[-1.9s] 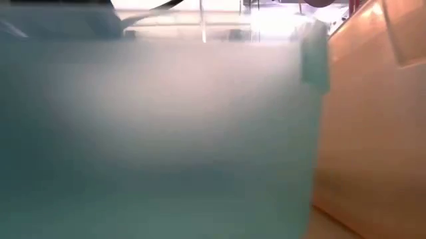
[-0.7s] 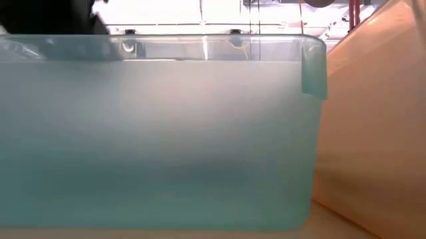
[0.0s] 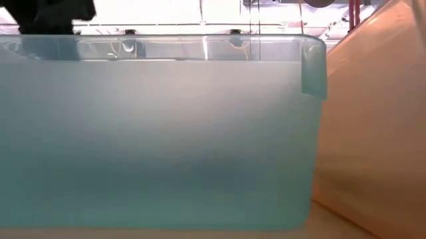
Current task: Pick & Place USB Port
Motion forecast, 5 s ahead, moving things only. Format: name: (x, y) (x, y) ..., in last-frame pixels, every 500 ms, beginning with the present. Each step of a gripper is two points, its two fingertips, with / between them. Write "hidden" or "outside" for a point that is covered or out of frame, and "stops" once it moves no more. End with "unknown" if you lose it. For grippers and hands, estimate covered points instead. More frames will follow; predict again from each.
red bundled cable: hidden hidden hidden hidden hidden hidden hidden (75, 35) (108, 68) (130, 127) (150, 169)
left gripper: (43, 106)/(73, 106) (23, 123)/(60, 119) (23, 131)/(57, 128) (23, 154)/(54, 151) (21, 162)/(40, 159) (15, 149)/(28, 148) (13, 149)/(25, 147) (32, 80)/(48, 76) (61, 95)/(77, 90) (75, 150)/(92, 146) (98, 169)/(120, 161)

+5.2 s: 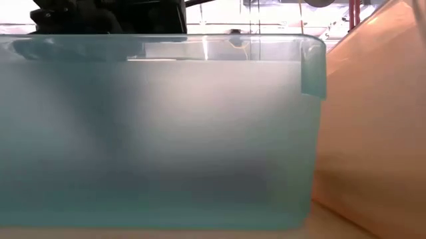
teal translucent plastic container: (146, 131) (146, 131) (146, 131) (149, 132) (152, 133) (154, 134) (151, 135) (150, 135) (150, 135) (150, 135) (131, 133)
red bundled cable: (160, 181) (160, 181) (160, 181) (163, 179) (169, 177) (174, 175) (174, 172) (174, 172) (174, 172) (174, 172) (147, 175)
left gripper: (110, 166)/(136, 156) (83, 90)/(136, 103) (70, 123)/(115, 117) (71, 152)/(106, 139) (81, 177)/(106, 167) (97, 173)/(117, 164) (115, 127)/(139, 119) (24, 117)/(44, 112) outside (45, 101)/(59, 101) outside

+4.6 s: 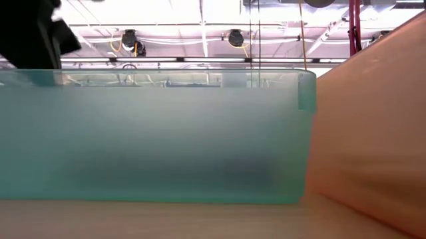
teal translucent plastic container: (150, 135) (126, 133) (101, 130) (85, 128) (81, 126) (77, 123) stops
red bundled cable: (174, 172) (141, 176) (107, 181) (84, 184) (79, 186) (73, 187) stops
left gripper: (45, 101)/(59, 101) outside outside outside outside outside (87, 83)/(106, 83) (70, 100)/(90, 100) stops
right gripper: outside outside outside outside outside outside (260, 47)/(265, 50) (266, 112)/(273, 116) (301, 98)/(308, 101) (283, 113)/(289, 115) (267, 129)/(273, 129)

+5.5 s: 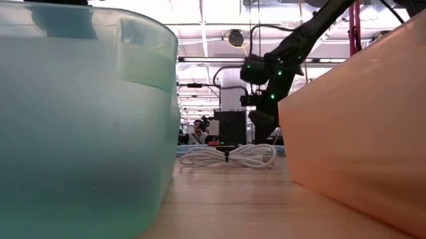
orange plastic container: (373, 133) (373, 133) (373, 133) (373, 133) (373, 133) (373, 133) (377, 134) (381, 135) stops
light blue coiled cable: (272, 151) (272, 151) (272, 139) (306, 91) hidden hidden hidden hidden hidden hidden hidden
left gripper: (67, 93)/(87, 93) (73, 91)/(93, 91) (77, 90)/(97, 90) (75, 90)/(95, 90) (77, 88)/(97, 88) (80, 86)/(100, 86) (78, 89)/(97, 89) (75, 91)/(95, 91) (72, 93)/(92, 93) (67, 93)/(87, 93) (60, 90)/(80, 90)
right gripper: (255, 146)/(260, 143) (262, 153)/(267, 151) (263, 142)/(267, 140) (293, 90)/(298, 88) outside outside outside outside outside outside (326, 40)/(332, 40)

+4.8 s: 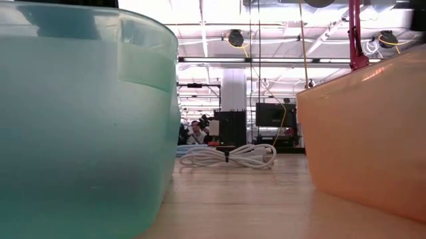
left gripper: (63, 93)/(83, 93) (50, 82)/(70, 82) (49, 69)/(69, 69) (42, 57)/(59, 57) (33, 46)/(46, 44) (23, 35)/(32, 32) (27, 44)/(39, 43) (31, 54)/(46, 54) (37, 60)/(53, 60) (33, 58)/(50, 58) (25, 56)/(41, 56)
right gripper: (411, 28)/(423, 30) (253, 39)/(259, 37) (218, 9)/(224, 9) (210, 37)/(215, 36) (203, 82)/(208, 79) (196, 126)/(201, 122) (200, 114)/(199, 110) (204, 103)/(197, 98) (204, 120)/(195, 117) (204, 141)/(188, 139) (206, 151)/(198, 149)

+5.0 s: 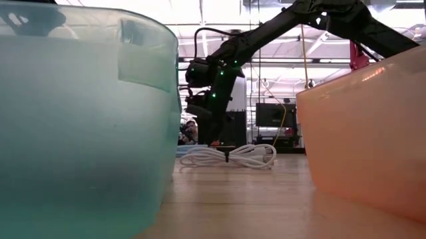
orange plastic container: (384, 135) (384, 135) (384, 135) (384, 135) (384, 135) (384, 135) (383, 135) (380, 135) (376, 135) stops
light blue coiled cable: (193, 151) (193, 151) (196, 151) (203, 121) (280, 40) (391, 17) (411, 41) hidden hidden hidden hidden
right gripper: (206, 151)/(198, 149) (213, 151)/(202, 148) (214, 152)/(207, 150) (215, 125)/(210, 123) (276, 59)/(273, 54) (394, 30)/(389, 26) (412, 51)/(405, 47) (395, 89)/(385, 84) (377, 127)/(364, 121) (364, 129)/(343, 122) (369, 126)/(346, 119)

